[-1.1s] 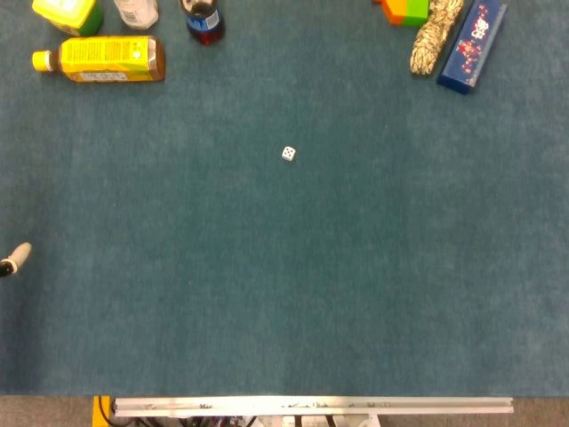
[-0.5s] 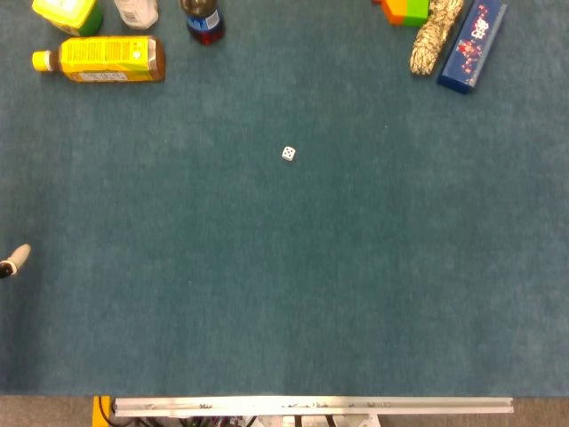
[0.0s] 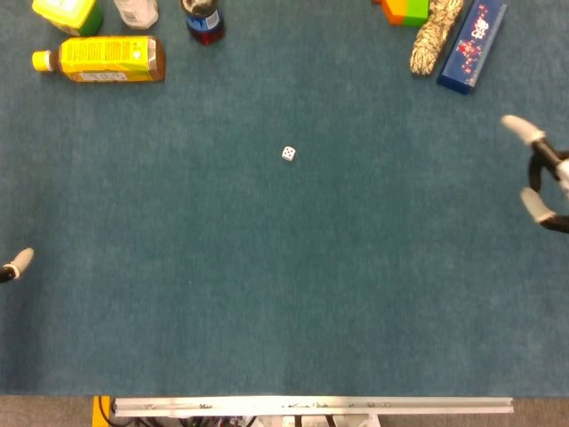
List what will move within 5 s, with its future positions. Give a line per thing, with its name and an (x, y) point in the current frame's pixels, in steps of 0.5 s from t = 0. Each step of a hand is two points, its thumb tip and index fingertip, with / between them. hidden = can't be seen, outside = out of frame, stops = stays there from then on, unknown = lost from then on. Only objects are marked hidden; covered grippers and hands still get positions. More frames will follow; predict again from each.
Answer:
small white die: (289, 154) (289, 154) (289, 154) (289, 154) (289, 154) (289, 154) (290, 154) (294, 154) (305, 152) stops
left robot hand: (29, 251)/(0, 158) (35, 255)/(4, 162) (35, 258)/(5, 165) (34, 258)/(3, 164) (30, 257)/(1, 164) (25, 256)/(0, 164) (21, 256)/(0, 164) (20, 256)/(0, 164) (17, 257)/(0, 164) (14, 257)/(0, 165) (11, 256)/(0, 165)
right robot hand: (525, 191)/(505, 119) (445, 161)/(405, 111) (373, 156)/(332, 119) (338, 157)/(308, 137) (325, 151)/(300, 135) (310, 154)/(287, 139) (302, 162)/(280, 148) (309, 167)/(288, 154) (337, 165)/(314, 149) (329, 156)/(306, 141) (321, 161)/(299, 145)

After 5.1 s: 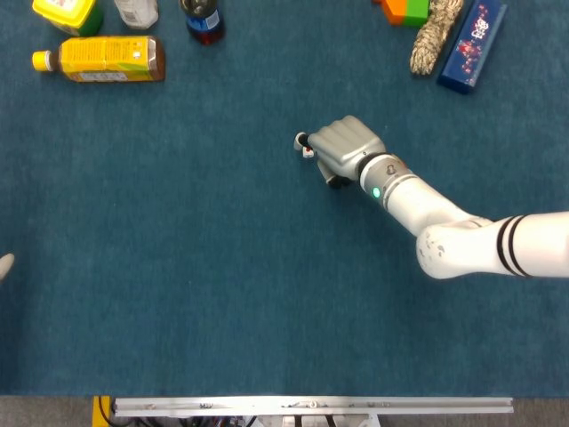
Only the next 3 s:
small white die: (308, 151) (308, 151) (308, 151) (300, 151) (293, 150) stops
left robot hand: (11, 256)/(0, 165) (14, 255)/(0, 164) (13, 256)/(0, 164) (11, 257)/(0, 165) (9, 257)/(0, 165) (9, 252)/(0, 160) (15, 246)/(0, 155)
right robot hand: (320, 162)/(298, 147) (350, 164)/(328, 147) (343, 166)/(321, 151) (329, 166)/(307, 150) (334, 159)/(310, 139) (431, 136)/(409, 94) (558, 155)/(561, 75)

